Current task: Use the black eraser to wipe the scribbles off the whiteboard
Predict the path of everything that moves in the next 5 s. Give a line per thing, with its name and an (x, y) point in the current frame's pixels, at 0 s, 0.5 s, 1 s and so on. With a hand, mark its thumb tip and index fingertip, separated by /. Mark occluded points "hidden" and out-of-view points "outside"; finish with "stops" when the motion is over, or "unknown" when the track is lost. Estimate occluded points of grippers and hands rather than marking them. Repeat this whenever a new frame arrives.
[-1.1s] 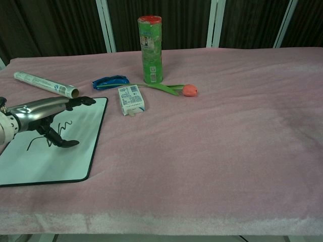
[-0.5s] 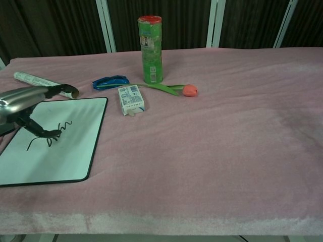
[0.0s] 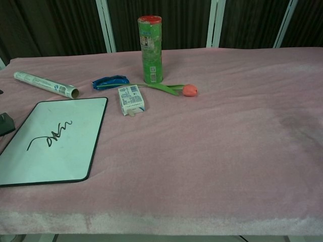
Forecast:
black eraser: (4, 125) (4, 125) (3, 120) (24, 127) (43, 139) (39, 134) (38, 131) (51, 128) (46, 118) (51, 120) (38, 117)
five-fingered robot hand: outside outside outside (12, 135)/(21, 114) (33, 147)/(42, 127) (31, 142)/(37, 123) (31, 138)/(36, 120) (45, 134)/(49, 117) (41, 123)/(43, 109) (46, 125)/(48, 111) (32, 122)/(34, 107)

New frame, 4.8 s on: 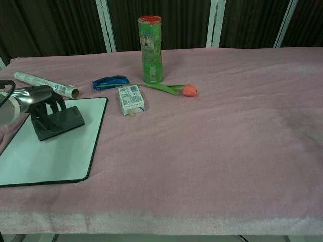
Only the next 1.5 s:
black eraser: (58, 123) (9, 108) (5, 124) (5, 123)
five-fingered robot hand: (53, 128)/(57, 113) (0, 113)/(0, 99) outside outside

